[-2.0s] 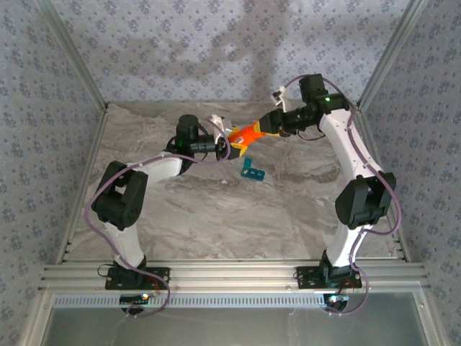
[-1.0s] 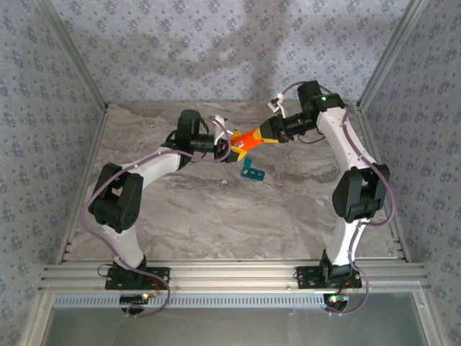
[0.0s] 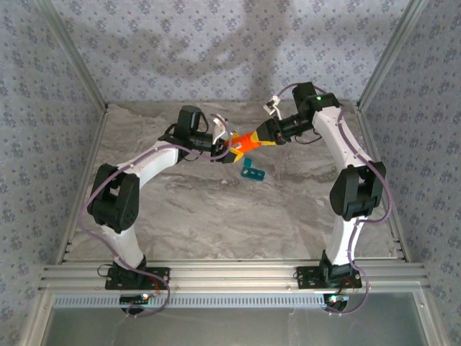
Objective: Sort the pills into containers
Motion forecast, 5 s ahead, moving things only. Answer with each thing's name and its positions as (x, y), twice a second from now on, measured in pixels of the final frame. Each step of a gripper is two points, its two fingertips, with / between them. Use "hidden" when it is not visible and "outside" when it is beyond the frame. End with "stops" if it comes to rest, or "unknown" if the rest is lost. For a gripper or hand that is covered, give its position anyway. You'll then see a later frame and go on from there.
orange pill bottle: (246, 143) (248, 141) (249, 140) (251, 138) (249, 129) (249, 125) (253, 127) stops
robot's left gripper: (242, 143)/(243, 154) (242, 143)/(245, 155) (249, 139)/(253, 151) (247, 138)/(251, 150) (246, 130)/(252, 140) (247, 127)/(254, 135) (251, 130)/(257, 139) stops
robot's right gripper: (252, 141)/(257, 143) (251, 140)/(256, 143) (246, 131)/(256, 139) (267, 112)/(276, 123) (277, 112)/(289, 120) (266, 113)/(281, 117) (263, 111)/(277, 115) (256, 110)/(269, 114) (255, 112)/(264, 115) (254, 113)/(261, 115) (256, 112)/(264, 117)

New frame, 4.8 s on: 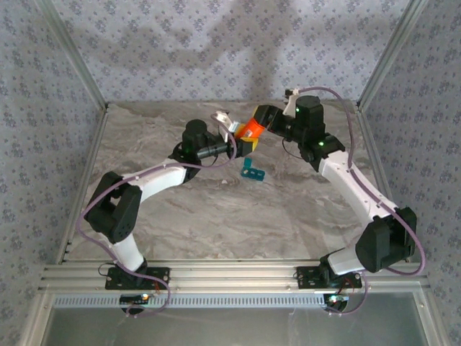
robot's right gripper: (254, 112)/(263, 116) (257, 112)/(266, 117) (262, 105)/(278, 113) (265, 112)/(275, 115) (255, 114)/(263, 117) (256, 114)/(260, 116) (254, 114)/(260, 117) (254, 119)/(261, 123) (253, 117)/(264, 124) (262, 115)/(274, 119) (254, 116)/(263, 117)

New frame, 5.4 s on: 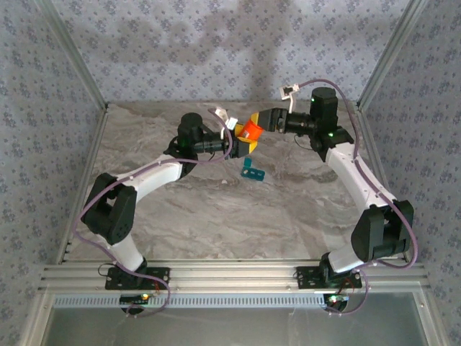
robot's right gripper: (252, 117)/(259, 117) (252, 118)/(257, 118) (249, 118)/(256, 120) (249, 121)/(257, 124) (250, 116)/(263, 123) (261, 113)/(272, 115) (253, 114)/(263, 114) (252, 116)/(259, 116) (252, 116)/(257, 116) (248, 122)/(256, 123) (248, 123)/(257, 125)

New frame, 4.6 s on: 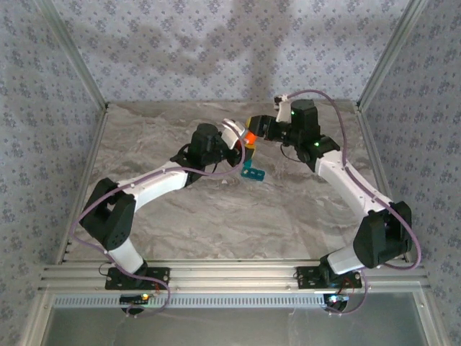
orange pill bottle: (249, 138) (249, 137) (248, 131) (247, 127) (249, 133) (249, 134) (249, 139) (250, 141) (253, 138) (251, 134) (249, 132)
robot's right gripper: (248, 123)/(256, 125) (249, 122)/(258, 124) (259, 110)/(272, 115) (258, 114)/(269, 114) (248, 120)/(257, 118) (249, 121)/(255, 120) (249, 127)/(257, 129) (251, 128)/(258, 132) (252, 121)/(261, 126) (264, 107)/(278, 114) (257, 118)/(268, 119)

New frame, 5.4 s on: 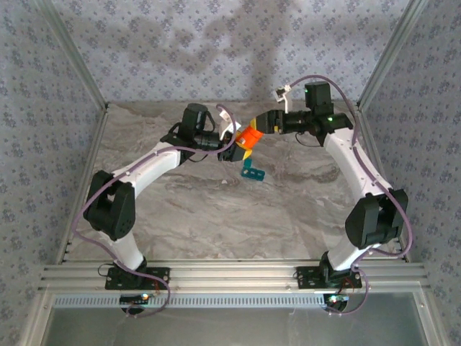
robot's right gripper: (251, 124)/(260, 124) (250, 127)/(257, 127) (250, 128)/(256, 128) (250, 135)/(257, 139) (250, 132)/(257, 136) (256, 118)/(268, 127) (264, 117)/(275, 120) (251, 125)/(261, 123) (248, 131)/(254, 130) (248, 134)/(254, 136) (248, 133)/(255, 138)

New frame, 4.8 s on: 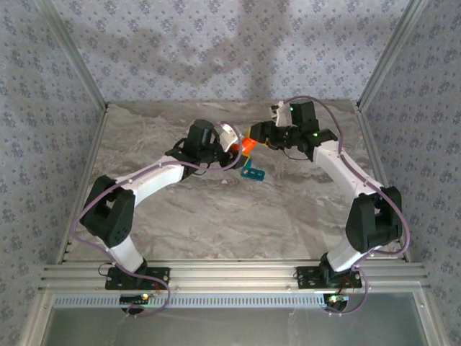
orange pill bottle: (246, 145) (251, 141) (251, 136) (251, 140) (251, 140) (251, 141) (251, 141) (252, 141) (259, 146) (276, 157) (293, 168)
robot's left gripper: (242, 147)/(249, 156) (247, 144)/(253, 154) (250, 142)/(254, 151) (252, 145)/(254, 154) (252, 145)/(254, 154) (250, 147)/(253, 155) (251, 144)/(254, 153) (251, 145)/(254, 153) (242, 140)/(251, 157) (229, 136)/(243, 154) (219, 135)/(236, 150)
robot's right gripper: (247, 135)/(254, 139) (256, 123)/(268, 131) (256, 126)/(269, 126) (253, 128)/(264, 126) (253, 130)/(259, 129) (251, 130)/(258, 132) (249, 129)/(262, 135) (251, 130)/(258, 133) (267, 124)/(276, 128) (291, 140)/(303, 142) (296, 153)/(307, 155)

